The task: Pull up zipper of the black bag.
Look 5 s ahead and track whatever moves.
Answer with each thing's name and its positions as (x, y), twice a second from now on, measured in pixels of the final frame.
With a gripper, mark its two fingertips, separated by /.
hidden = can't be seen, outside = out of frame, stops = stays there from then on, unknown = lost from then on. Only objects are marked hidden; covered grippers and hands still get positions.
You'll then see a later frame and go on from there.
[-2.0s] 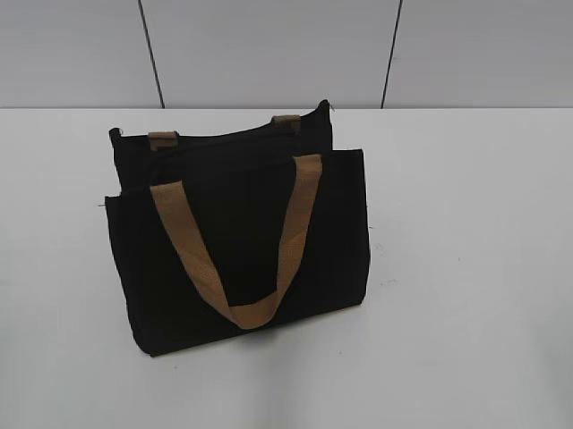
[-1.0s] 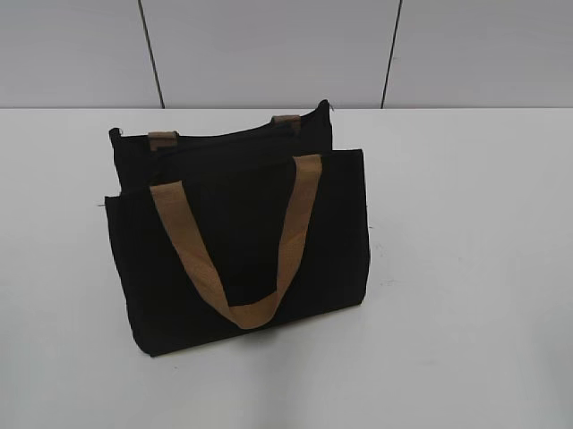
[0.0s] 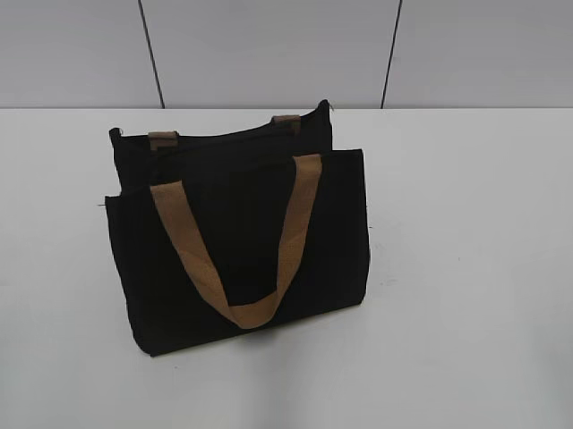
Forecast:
robot's left gripper: outside outside outside outside (8, 170)/(60, 190) (106, 252)/(140, 277) (140, 255)/(161, 275) (159, 245)/(173, 259) (162, 237)/(173, 249) (167, 242)/(168, 244) (122, 169)/(124, 170)

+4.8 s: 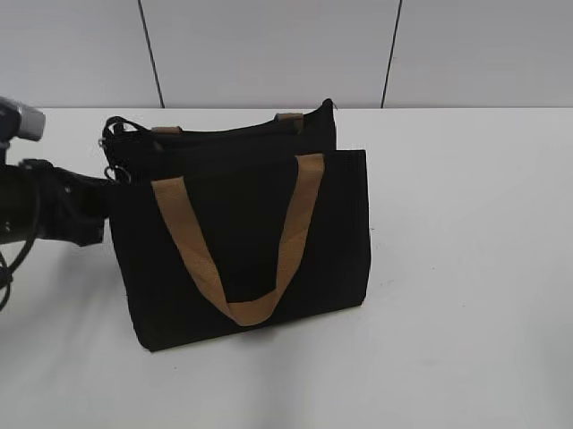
metal zipper pull with ring: (113, 163) (104, 146) (101, 139) stops
robot's left gripper: (144, 200)/(145, 201) (68, 97)/(71, 98) (56, 93)/(58, 95) stops
robot's right gripper: outside outside outside outside outside outside (468, 221)/(504, 191) (198, 180)/(239, 153) (111, 202)/(154, 171) (94, 184)/(135, 157) (94, 201)/(135, 176)

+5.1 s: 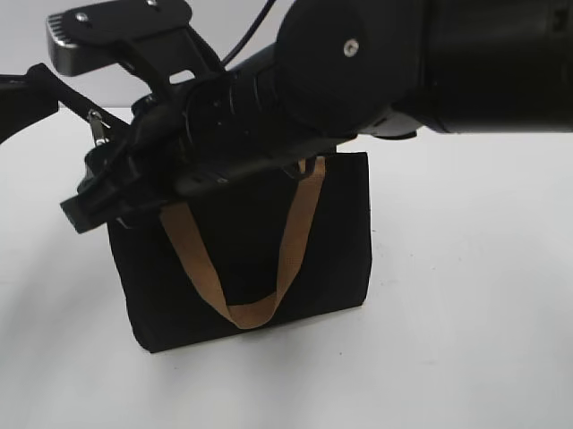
metal zipper pull with ring: (101, 139) (102, 139) (101, 138) (99, 138) (102, 136) (110, 132) (124, 131) (165, 135) (208, 143) (250, 138) (302, 131)
robot's left gripper: (54, 93)/(56, 95) (53, 94)/(55, 96) (50, 95)/(52, 96) (50, 95)/(52, 96) (49, 95)/(52, 96) (49, 94)/(52, 96) (50, 92)/(53, 94) (42, 85)/(45, 87) (42, 85)/(45, 86) (25, 75)/(27, 77) (27, 75)/(29, 76)
robot's right gripper: (89, 194)/(131, 169) (79, 180)/(114, 160) (85, 175)/(107, 162) (91, 178)/(113, 168) (101, 168)/(101, 168) (111, 179)/(111, 179) (146, 164)/(146, 164) (188, 157)/(188, 157) (230, 171)/(230, 171) (268, 161)/(268, 161) (323, 144)/(323, 144)

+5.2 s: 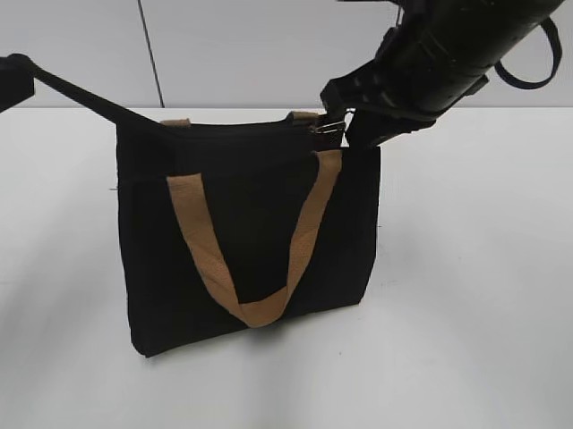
black tote bag with brown handles: (244, 226) (231, 231) (227, 235) (223, 234) (217, 237) stops
metal zipper pull with ring: (332, 128) (305, 133) (292, 139) (287, 139) (282, 143) stops
robot's left gripper: (26, 75)/(28, 76) (25, 75)/(28, 76) (20, 73)/(24, 76) outside/(18, 91) outside outside outside outside outside outside outside
robot's right gripper: (356, 144)/(356, 144) (364, 140)/(364, 140) (347, 143)/(381, 138) (354, 113)/(396, 107) (383, 113)/(427, 102) (413, 140)/(458, 129) (543, 147)/outside outside outside outside outside

